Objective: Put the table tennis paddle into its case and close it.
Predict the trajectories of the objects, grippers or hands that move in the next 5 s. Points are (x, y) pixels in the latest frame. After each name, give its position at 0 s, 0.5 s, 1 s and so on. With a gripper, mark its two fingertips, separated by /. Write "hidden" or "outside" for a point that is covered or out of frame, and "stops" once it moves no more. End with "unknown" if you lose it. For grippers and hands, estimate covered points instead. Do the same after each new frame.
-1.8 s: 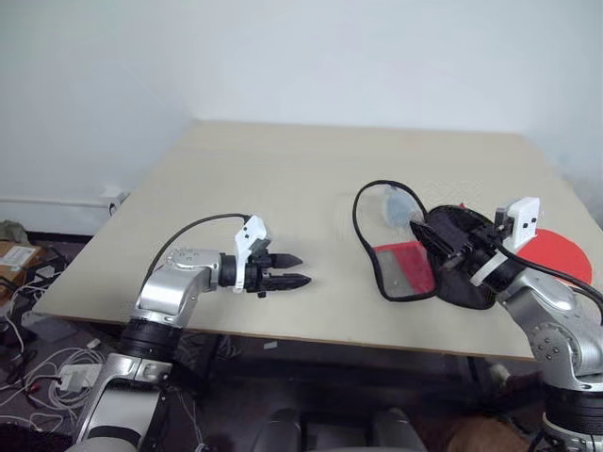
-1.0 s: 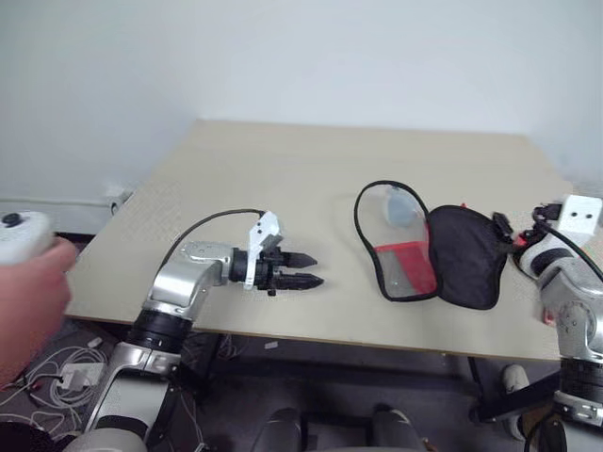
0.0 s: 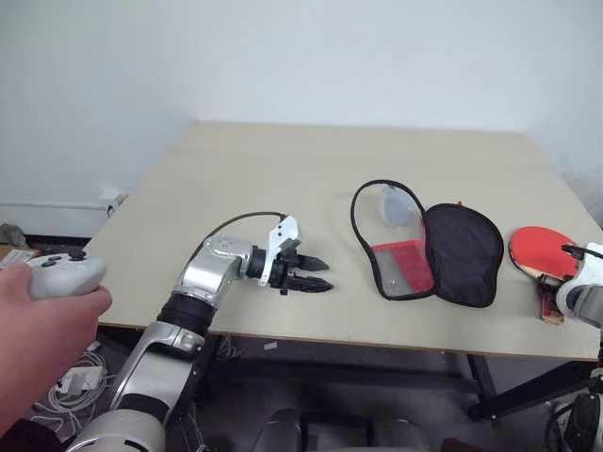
red table tennis paddle: (550, 266) (547, 179) (510, 205) (473, 230) (464, 235) (464, 238) (466, 243) (466, 248) stops
red and black paddle case: (428, 246) (426, 244) (428, 244) (429, 244) (429, 244) (431, 243) (431, 244) (430, 246) (429, 245) (429, 245) (453, 242)
left gripper: (334, 286)/(330, 267) (335, 285)/(332, 266) (337, 285)/(333, 266) (339, 285)/(335, 266) (339, 284)/(335, 265) (338, 282)/(334, 263) (341, 282)/(337, 263) (343, 282)/(339, 263) (353, 273)/(348, 254) (362, 271)/(355, 251) (424, 268)/(416, 248)
right gripper: (541, 279)/(558, 277) (532, 213)/(551, 211) (497, 237)/(515, 235) (461, 262)/(479, 259) (451, 264)/(469, 261) (449, 261)/(467, 259) (449, 263)/(467, 261) (446, 265)/(465, 263) (450, 249)/(480, 249) (479, 187)/(520, 186) (510, 158)/(551, 175)

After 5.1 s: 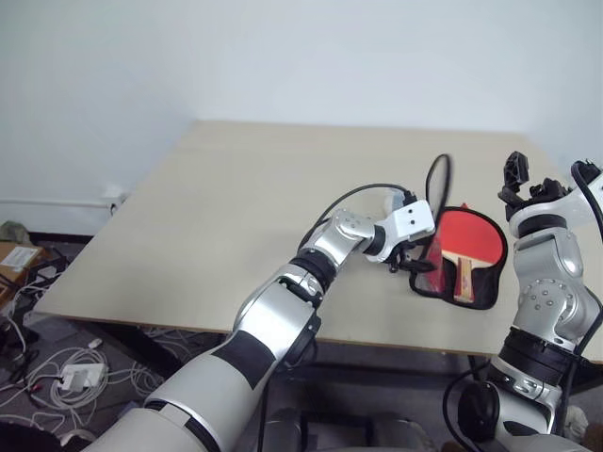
red and black paddle case: (458, 241) (459, 240) (435, 244) (431, 245) (434, 245) (431, 244) (435, 245) (435, 245) (435, 245) (444, 242) (465, 234)
left gripper: (436, 267)/(429, 248) (442, 249)/(433, 229) (451, 238)/(438, 225) (456, 233)/(441, 222) (382, 235)/(369, 221) (336, 259)/(327, 243) (326, 264)/(316, 249) (332, 269)/(323, 252) (332, 270)/(324, 252) (333, 269)/(324, 252) (335, 273)/(327, 256)
right gripper: (516, 153)/(558, 172) (569, 147)/(600, 175) (568, 159)/(601, 185) (582, 170)/(601, 202) (541, 176)/(576, 197) (426, 200)/(471, 194) (361, 234)/(392, 212) (367, 239)/(402, 216) (367, 245)/(404, 223) (377, 248)/(412, 224) (436, 223)/(479, 202)

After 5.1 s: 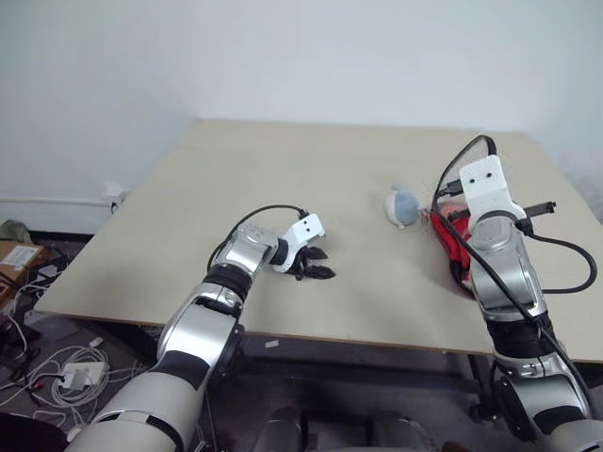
red table tennis paddle: (467, 249) (467, 249) (467, 249) (467, 249) (467, 249) (467, 249) (457, 250) (396, 285) (392, 289) stops
red and black paddle case: (469, 232) (468, 250) (467, 250) (468, 250) (468, 250) (467, 250) (456, 252) (397, 289) (393, 294) stops
blue and white plush zipper charm: (402, 206) (403, 206) (403, 206) (403, 206) (403, 207) (403, 208) (398, 207) (334, 238) (329, 241) stops
left gripper: (335, 274)/(328, 257) (336, 276)/(329, 259) (338, 278)/(331, 261) (340, 282)/(334, 264) (342, 279)/(335, 261) (343, 276)/(336, 258) (337, 274)/(331, 256) (336, 274)/(330, 256) (330, 267)/(324, 250) (323, 258)/(317, 241) (326, 242)/(317, 226)
right gripper: (450, 217)/(495, 197) (439, 284)/(471, 252) (436, 277)/(463, 248) (436, 269)/(449, 243) (439, 268)/(450, 245) (442, 267)/(450, 248) (432, 269)/(440, 254) (382, 312)/(391, 304) (379, 278)/(399, 273) (381, 232)/(412, 229) (386, 230)/(417, 230)

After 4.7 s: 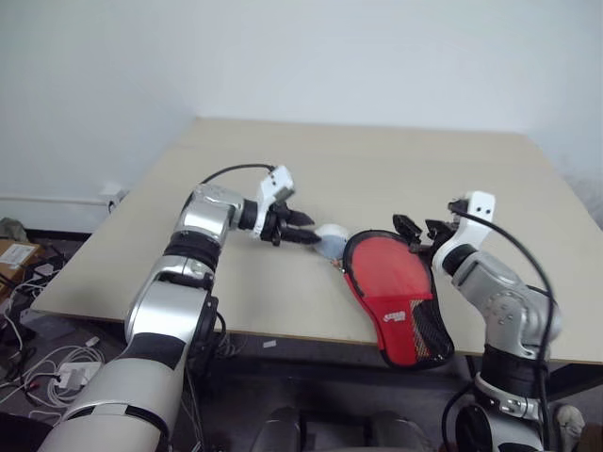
blue and white plush zipper charm: (331, 242) (329, 244) (327, 247) (328, 247) (330, 247) (339, 236) (350, 219) (361, 224) (374, 232) (378, 236) (378, 245)
left gripper: (321, 239)/(315, 222) (328, 244)/(318, 229) (335, 249)/(322, 236) (340, 252)/(326, 238) (344, 256)/(332, 241) (351, 245)/(337, 230) (360, 227)/(344, 213) (371, 233)/(356, 217) (383, 243)/(369, 226) (389, 250)/(375, 228) (393, 257)/(379, 230)
right gripper: (395, 216)/(427, 220) (380, 240)/(410, 237) (365, 265)/(393, 253) (369, 266)/(395, 254) (374, 267)/(398, 256) (377, 272)/(399, 259) (377, 277)/(398, 263) (384, 274)/(405, 261) (394, 269)/(415, 258) (401, 264)/(426, 253) (403, 257)/(436, 248)

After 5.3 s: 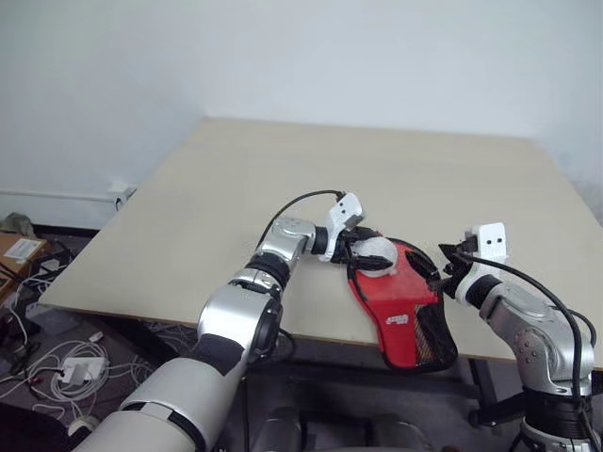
red table tennis paddle: (399, 295) (398, 294) (396, 294) (395, 293) (395, 293) (396, 293) (397, 293) (399, 294) (408, 297) (413, 300) (416, 302)
red and black paddle case: (401, 302) (400, 302) (398, 301) (397, 300) (397, 300) (398, 300) (399, 300) (400, 301) (409, 303) (415, 307) (417, 308)
blue and white plush zipper charm: (375, 256) (373, 257) (372, 256) (371, 255) (369, 254) (379, 239) (388, 225) (434, 227) (486, 281) (507, 359) (519, 417)
left gripper: (393, 264)/(381, 235) (389, 281)/(379, 251) (390, 302)/(382, 271) (390, 323)/(385, 291) (392, 319)/(386, 286) (394, 299)/(383, 268) (394, 298)/(383, 266) (394, 298)/(383, 266) (399, 298)/(387, 266) (406, 299)/(391, 268) (411, 299)/(395, 269)
right gripper: (406, 251)/(439, 245) (401, 239)/(432, 236) (389, 236)/(417, 235) (378, 234)/(403, 234) (368, 261)/(382, 245) (377, 246)/(389, 237) (387, 232)/(399, 223) (429, 232)/(442, 221) (489, 287)/(498, 273) (510, 366)/(523, 349) (526, 428)/(539, 409)

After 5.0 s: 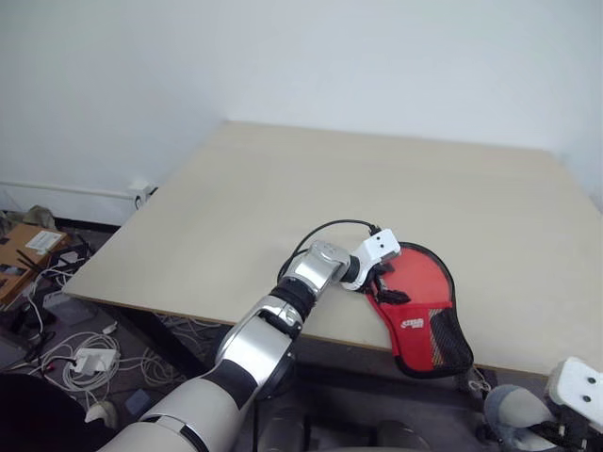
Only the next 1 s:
blue and white plush zipper charm: (519, 417) (461, 406) (449, 421)
right gripper: (526, 428)/(539, 409) (468, 418)/(483, 398) (456, 377)/(489, 342)

